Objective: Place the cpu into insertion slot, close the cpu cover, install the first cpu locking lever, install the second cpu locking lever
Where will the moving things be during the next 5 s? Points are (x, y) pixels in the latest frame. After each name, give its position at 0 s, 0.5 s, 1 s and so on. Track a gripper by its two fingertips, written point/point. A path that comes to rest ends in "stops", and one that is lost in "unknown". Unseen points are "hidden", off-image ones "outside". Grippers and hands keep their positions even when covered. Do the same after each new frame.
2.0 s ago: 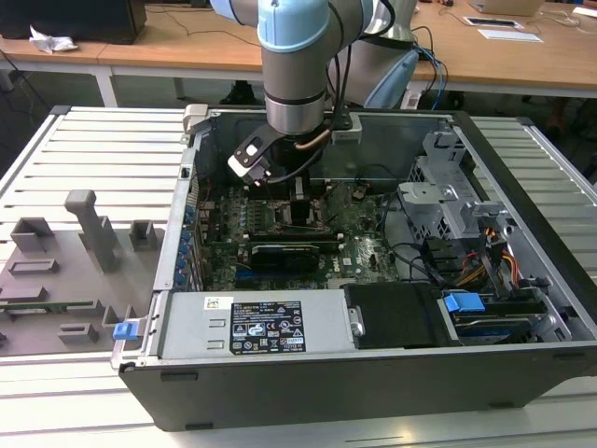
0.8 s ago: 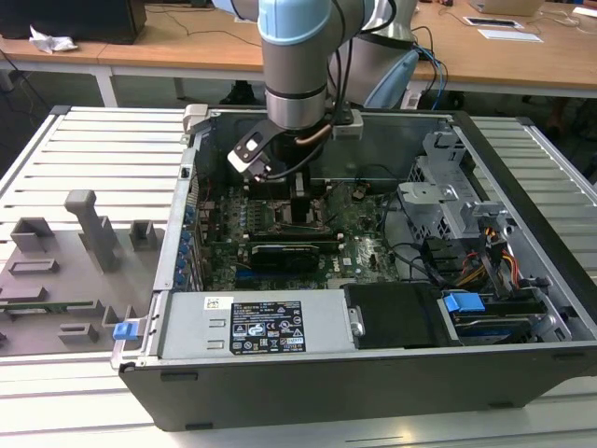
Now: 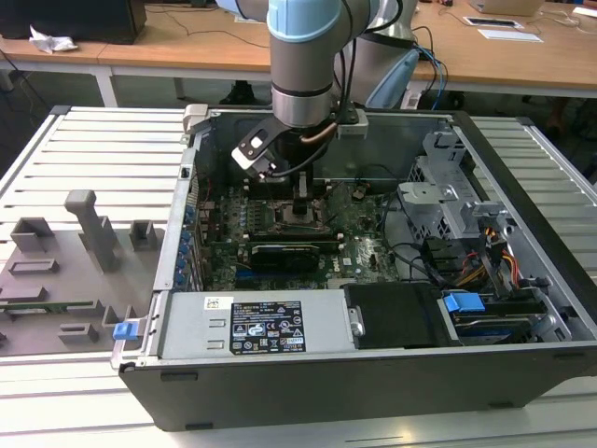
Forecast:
gripper: (301, 215)/(300, 213) (300, 214)/(300, 213) (300, 213)/(300, 213) (301, 212)/(300, 211) (301, 209)/(301, 209) (301, 204)/(301, 203) (300, 204)/(300, 203) (300, 199)/(300, 199) (300, 195)/(300, 194) (300, 191)/(300, 190) (302, 189)/(302, 189)

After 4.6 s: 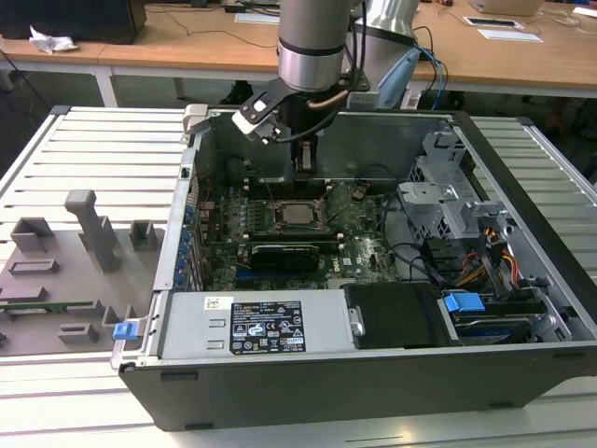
gripper: (300, 190)/(300, 190) (302, 188)/(302, 188) (303, 185)/(303, 184) (305, 184)/(305, 184) (310, 184)/(310, 184) (315, 184)/(315, 184) (317, 184)/(317, 184) (320, 184)/(320, 184) (323, 184)/(323, 184) (327, 184)/(327, 183) (331, 184)/(331, 183)

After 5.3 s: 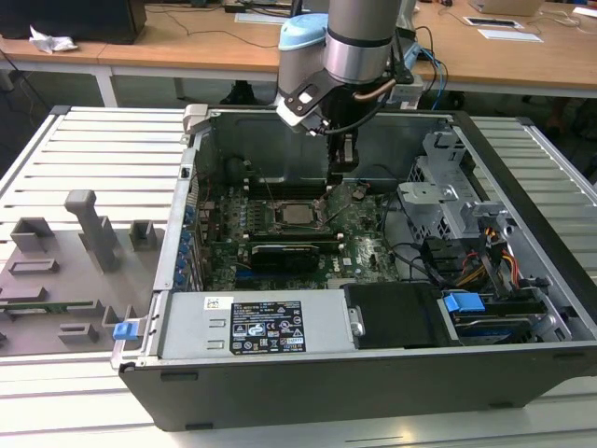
gripper: (334, 184)/(334, 183) (339, 184)/(339, 183) (348, 183)/(348, 183) (353, 183)/(353, 183) (356, 183)/(356, 183) (356, 185)/(356, 185) (359, 187)/(359, 187) (359, 191)/(359, 191) (357, 195)/(357, 195) (351, 195)/(351, 195) (345, 195)/(345, 195)

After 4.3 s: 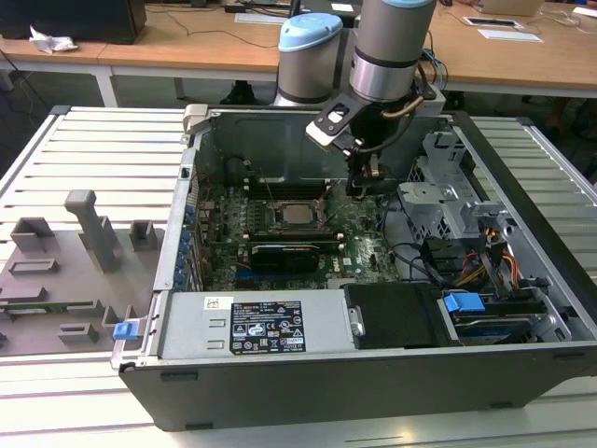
metal CPU socket cover: (331, 202) (328, 201) (326, 201) (323, 200) (320, 200) (315, 202) (309, 207) (303, 211) (298, 215) stops
gripper: (354, 195)/(354, 195) (347, 195)/(347, 195) (341, 196)/(341, 195) (337, 196)/(337, 196) (333, 196)/(333, 196) (330, 197)/(330, 197) (328, 198)/(328, 197) (323, 198)/(322, 198) (316, 197)/(316, 197) (308, 197)/(308, 196) (305, 197)/(305, 196)

